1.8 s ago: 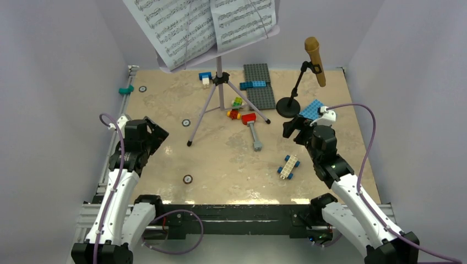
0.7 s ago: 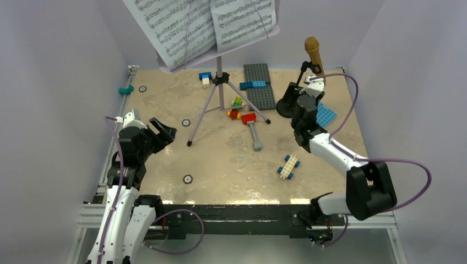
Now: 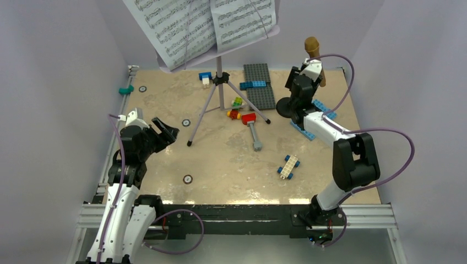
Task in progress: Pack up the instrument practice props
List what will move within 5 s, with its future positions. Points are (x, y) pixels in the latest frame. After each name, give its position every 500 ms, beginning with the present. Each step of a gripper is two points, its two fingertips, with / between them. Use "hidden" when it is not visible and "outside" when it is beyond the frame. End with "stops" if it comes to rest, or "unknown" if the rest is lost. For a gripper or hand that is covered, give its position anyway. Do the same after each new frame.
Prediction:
gold microphone: (316, 61) (316, 60) (316, 59) (317, 62) (320, 68) (325, 75) (301, 99) (256, 119) (245, 123) (240, 125) (237, 125)
black microphone stand: (293, 96) (293, 96) (293, 96) (295, 98) (296, 105) (293, 106) (270, 132) (246, 157) (240, 161) (237, 162) (235, 162)
robot's left gripper: (164, 137)/(177, 130) (165, 137)/(178, 130) (165, 137)/(178, 130) (166, 137)/(179, 130) (166, 137)/(178, 130) (165, 136)/(178, 130) (168, 135)/(180, 130) (175, 136)/(189, 133) (179, 137)/(192, 136) (179, 137)/(192, 136) (184, 136)/(195, 136)
robot's right gripper: (296, 76)/(310, 81) (295, 78)/(307, 82) (299, 76)/(302, 77) (301, 79)/(303, 79) (302, 86)/(305, 86) (300, 87)/(302, 87) (272, 113)/(274, 112) (241, 142)/(243, 140) (229, 147)/(230, 145) (225, 155)/(235, 137) (241, 166)/(253, 150)

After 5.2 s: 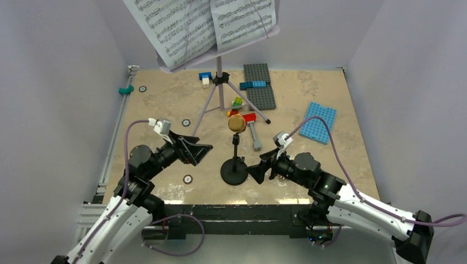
gold microphone: (236, 125) (236, 125) (236, 125) (235, 124) (236, 127) (229, 130) (227, 128) stops
robot's left gripper: (199, 138)/(211, 145) (221, 141)/(236, 157) (228, 132)/(242, 144) (237, 135)/(243, 141) (242, 140)/(246, 146) (236, 140)/(238, 146) (238, 141)/(240, 147) (232, 138)/(234, 144) stops
robot's right gripper: (245, 168)/(259, 156) (249, 166)/(265, 160) (252, 165)/(268, 159) (251, 164)/(268, 158) (250, 165)/(266, 157) (246, 165)/(257, 156) (239, 165)/(247, 158) (233, 162)/(240, 158) (227, 159)/(231, 157) (228, 159)/(229, 158) (231, 157)/(232, 156)

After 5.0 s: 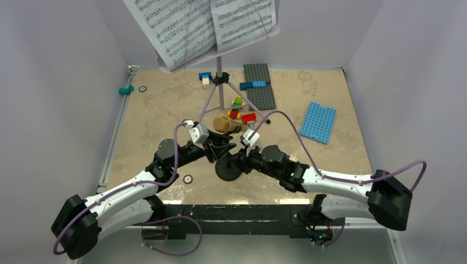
gold microphone: (225, 125) (225, 124) (227, 123) (231, 123) (234, 121) (234, 119) (235, 121) (237, 120) (238, 120) (237, 121) (236, 124)
robot's right gripper: (231, 157)/(233, 155) (231, 156)/(234, 153) (238, 157)/(251, 148) (233, 166)/(239, 161) (233, 160)/(238, 157) (231, 157)/(232, 157) (234, 158)/(235, 157) (235, 155)/(236, 154) (232, 167)/(245, 150) (239, 162)/(251, 151) (235, 162)/(241, 160)

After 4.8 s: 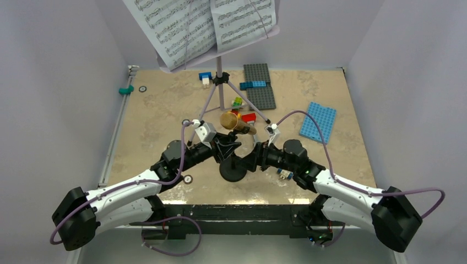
gold microphone: (236, 124) (236, 125) (235, 123) (235, 120) (236, 120) (234, 127) (235, 133) (239, 143) stops
black microphone stand: (233, 159) (233, 159) (233, 158) (232, 157) (232, 157) (232, 160) (232, 162) (233, 168) stops
robot's left gripper: (237, 137)/(240, 142) (237, 138)/(240, 142) (236, 137)/(239, 141) (236, 135)/(240, 138) (237, 135)/(240, 139) (235, 142)/(238, 146) (236, 148)/(239, 151) (228, 147)/(237, 157) (225, 139)/(238, 155) (237, 146)/(240, 150) (238, 149)/(240, 152)
robot's right gripper: (236, 162)/(244, 160) (233, 162)/(236, 162) (234, 160)/(235, 160) (234, 158)/(235, 157) (234, 166)/(248, 151) (244, 165)/(259, 152) (249, 169)/(263, 157) stops

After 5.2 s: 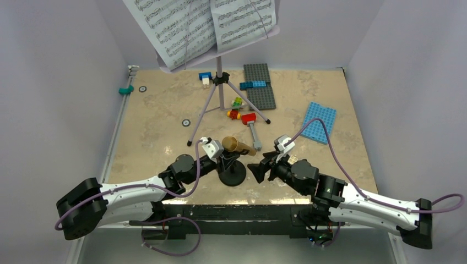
gold microphone: (237, 147) (237, 147) (235, 146) (246, 142) (257, 138) (267, 136) (267, 146) (250, 149) (235, 149) (185, 141) (145, 131)
robot's left gripper: (237, 151)/(239, 154) (237, 151)/(239, 154) (237, 152)/(239, 155) (236, 151)/(239, 155) (238, 152)/(241, 155) (236, 152)/(243, 161) (226, 142)/(241, 157) (234, 146)/(240, 168) (246, 160)/(248, 168) (176, 129)/(183, 127) (152, 131)/(156, 125)
robot's right gripper: (248, 165)/(262, 154) (240, 160)/(252, 145) (231, 150)/(241, 137) (233, 143)/(237, 138) (248, 133)/(255, 128) (260, 134)/(267, 129) (261, 145)/(268, 141) (243, 143)/(247, 138) (230, 148)/(236, 138) (257, 144)/(271, 130) (255, 149)/(270, 137)

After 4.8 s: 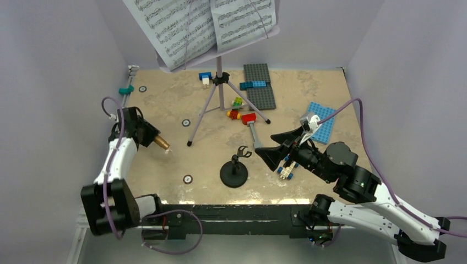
gold microphone: (147, 134) (140, 123) (137, 128) stops
robot's left gripper: (154, 137)/(159, 132) (146, 129)/(150, 124) (141, 135)/(146, 130) (139, 137)/(146, 132) (139, 138)/(146, 132) (131, 122)/(146, 107) (181, 131)/(201, 131) (200, 155)/(218, 160) (224, 166)/(233, 179) (233, 163)/(240, 174) (239, 163)/(241, 167)
robot's right gripper: (255, 148)/(270, 135) (256, 151)/(271, 137) (257, 150)/(273, 137) (260, 148)/(277, 135) (263, 148)/(281, 135) (263, 149)/(280, 135) (255, 155)/(272, 143) (260, 158)/(276, 147) (261, 157)/(279, 147) stops

